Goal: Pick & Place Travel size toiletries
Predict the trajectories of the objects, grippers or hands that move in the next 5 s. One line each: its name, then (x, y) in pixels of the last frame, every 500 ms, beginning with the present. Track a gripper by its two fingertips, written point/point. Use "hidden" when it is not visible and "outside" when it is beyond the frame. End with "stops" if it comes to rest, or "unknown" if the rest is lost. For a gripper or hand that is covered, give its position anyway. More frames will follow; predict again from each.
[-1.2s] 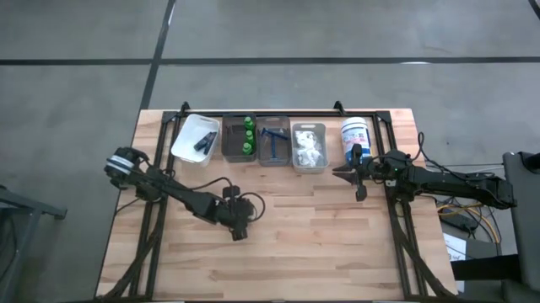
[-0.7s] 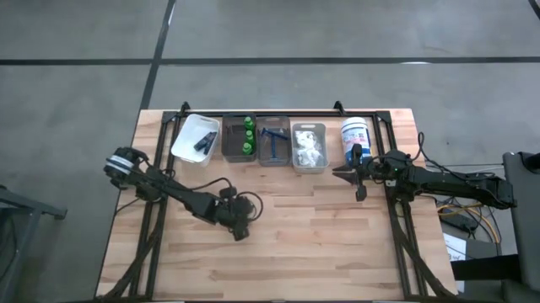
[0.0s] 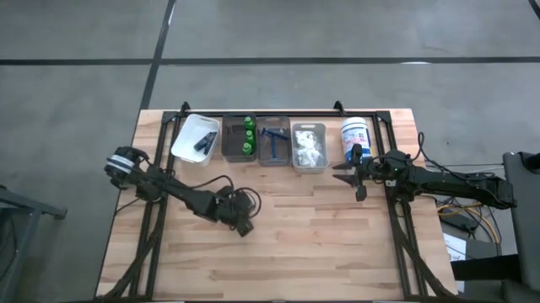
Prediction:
blue disposable razor: hidden hidden hidden (297, 185) (300, 153) (294, 131) (289, 126) (286, 127) (285, 129) (283, 132) (282, 137)
robot's left gripper: (251, 210)/(253, 214) (259, 206)/(260, 208) (279, 200)/(280, 202) (294, 184)/(295, 187) (297, 147)/(298, 149) (290, 127)/(292, 129) (287, 124)/(288, 125) (287, 125)/(288, 126) (284, 125)/(285, 126) (282, 124)/(286, 126) (282, 115)/(288, 118)

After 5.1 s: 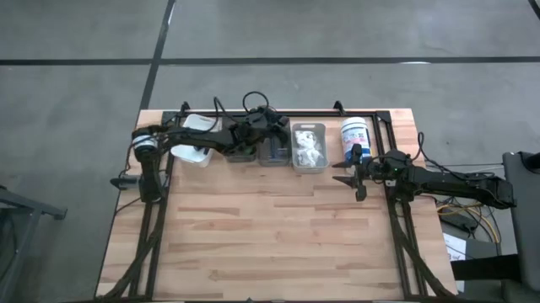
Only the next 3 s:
robot's left gripper: (282, 112)/(288, 115) (281, 111)/(286, 114) (279, 134)/(283, 141) (235, 155)/(236, 163) (222, 168)/(222, 176) (214, 167)/(214, 175) (211, 167)/(211, 176)

